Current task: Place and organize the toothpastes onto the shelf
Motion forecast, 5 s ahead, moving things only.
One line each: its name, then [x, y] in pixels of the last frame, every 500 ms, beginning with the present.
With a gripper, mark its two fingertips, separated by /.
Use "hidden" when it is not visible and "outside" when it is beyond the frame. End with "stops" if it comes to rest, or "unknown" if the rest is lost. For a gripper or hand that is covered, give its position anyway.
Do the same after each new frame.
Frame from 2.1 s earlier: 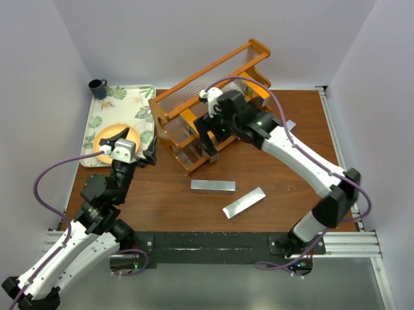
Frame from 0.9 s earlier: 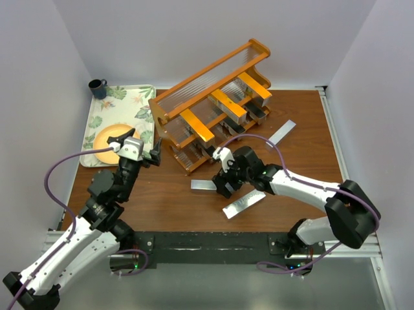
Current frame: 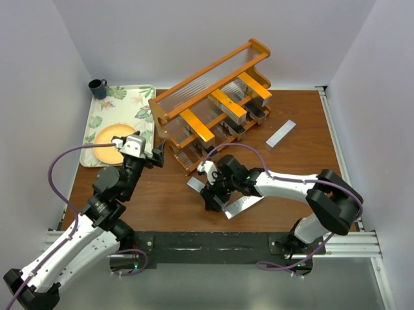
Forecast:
silver toothpaste box: [206, 194] [205, 195] [202, 197] [201, 192] [204, 171] [216, 128] [231, 78] [242, 51] [245, 51] [242, 50] [243, 54]
robot's left gripper: [140, 131]/[164, 139] [147, 147]/[169, 151] [152, 163]/[172, 162] [160, 168]/[177, 164] [165, 164]/[181, 161] [140, 143]/[161, 146] [142, 143]/[166, 151] [146, 144]/[169, 154] [150, 144]/[172, 155] stops
robot's right gripper: [206, 208]/[214, 193] [210, 207]/[222, 193] [209, 213]/[218, 201] [208, 205]/[214, 197] [212, 197]/[218, 190] [232, 144]/[241, 138] [239, 101]/[248, 96] [249, 71]/[257, 66] [250, 68]/[258, 63] [247, 68]/[254, 63] [245, 64]/[254, 58]

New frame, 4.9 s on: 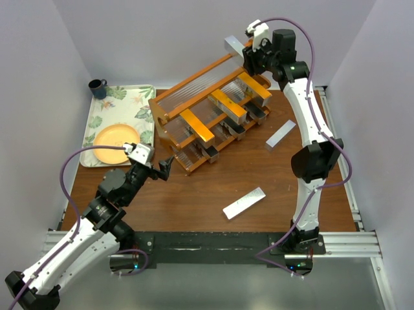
silver toothpaste box: [244, 203] [244, 203] [244, 203] [244, 203] [244, 203] [244, 203] [244, 203] [244, 203] [244, 203] [243, 198] [229, 187]
robot's left gripper: [151, 144]/[173, 155] [151, 144]/[173, 155] [152, 144]/[173, 155] [154, 144]/[175, 157] [179, 157]/[195, 173] [211, 183]/[225, 203] [218, 196]/[231, 217] [223, 200]/[235, 217] [231, 201]/[239, 214] [229, 201]/[236, 210] [216, 186]/[223, 195]
robot's right gripper: [245, 64]/[254, 58] [244, 64]/[257, 55] [246, 67]/[262, 56] [248, 76]/[267, 63] [257, 126]/[278, 116] [264, 150]/[286, 142] [264, 153]/[286, 145] [263, 153]/[285, 145] [263, 154]/[285, 146] [262, 154]/[284, 146] [257, 158]/[277, 148]

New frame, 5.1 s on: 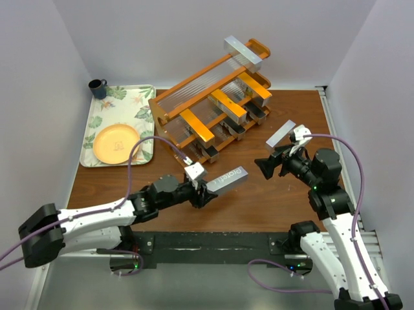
silver toothpaste box: [224, 183] [212, 181] [205, 186] [203, 188] [203, 189] [215, 186] [218, 170] [226, 168] stops
robot's left gripper: [211, 185]/[217, 194] [200, 183]/[206, 189] [193, 185]/[197, 190] [194, 188]/[196, 193] [194, 188]/[197, 193] [191, 174]/[198, 184] [178, 162]/[190, 173] [174, 165]/[188, 177] [199, 175]/[214, 189] [204, 170]/[217, 184] [209, 172]/[219, 183]
robot's right gripper: [255, 159]/[274, 148] [237, 179]/[250, 160] [226, 199]/[232, 174] [222, 197]/[226, 173] [223, 193]/[225, 177] [223, 194]/[224, 183] [222, 198]/[224, 186] [230, 175]/[248, 160] [244, 166]/[264, 159] stops

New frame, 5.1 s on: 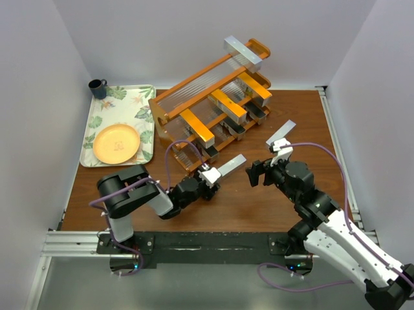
silver toothpaste box: [227, 169] [229, 170] [230, 179] [234, 183] [233, 187] [229, 192] [227, 189] [226, 188] [226, 186] [225, 175] [221, 117]
robot's left gripper: [210, 173]/[220, 183] [218, 174]/[224, 181] [219, 180]/[223, 188] [221, 182]/[224, 191] [215, 186]/[215, 197] [212, 188]/[212, 200] [212, 183]/[211, 194] [213, 181]/[213, 192] [212, 181]/[212, 193] [190, 147]/[202, 171] [132, 129]/[160, 136]
robot's right gripper: [246, 168]/[266, 160] [246, 169]/[266, 160] [242, 175]/[261, 163] [244, 182]/[259, 162] [247, 201]/[255, 177] [245, 206]/[249, 181] [245, 206]/[247, 185] [243, 198]/[244, 186] [242, 199]/[243, 188] [237, 188]/[240, 178] [231, 136]/[238, 128]

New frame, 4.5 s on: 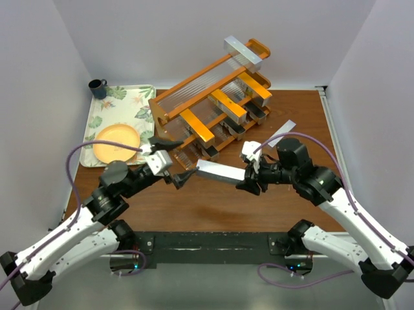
silver toothpaste box: [224, 174] [220, 111] [218, 84] [214, 66] [210, 66] [210, 68] stops
robot's left gripper: [183, 142]/[198, 165] [127, 129]/[155, 134] [105, 130]/[133, 125] [108, 127]/[135, 124] [110, 127]/[137, 124] stops
robot's right gripper: [237, 184]/[239, 175] [230, 129]/[237, 121] [220, 92]/[229, 86] [218, 84]/[226, 80] [214, 83]/[222, 78] [214, 84]/[223, 79] [213, 83]/[224, 76] [213, 83]/[233, 71] [256, 100]/[283, 98] [275, 131]/[297, 140] [269, 138]/[287, 148]

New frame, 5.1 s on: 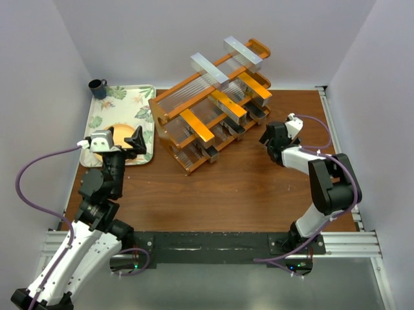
silver toothpaste box: hidden hidden hidden [296, 114] [269, 99] [219, 87] [188, 84] [179, 91] [175, 94] stops
robot's left gripper: [113, 127]/[139, 126] [113, 127]/[140, 126] [113, 127]/[140, 126] [113, 127]/[140, 126] [113, 127]/[140, 126] [113, 127]/[140, 126] [114, 127]/[140, 126] [114, 127]/[141, 126] [114, 127]/[141, 126] [111, 128]/[139, 127] [95, 143]/[123, 140]
robot's right gripper: [269, 138]/[285, 148] [270, 137]/[282, 145] [276, 142]/[283, 146] [291, 132]/[300, 136] [266, 106]/[277, 105] [219, 94]/[229, 89] [187, 99]/[195, 94] [180, 103]/[188, 98] [176, 108]/[193, 97] [213, 97]/[239, 88] [289, 128]/[317, 132]

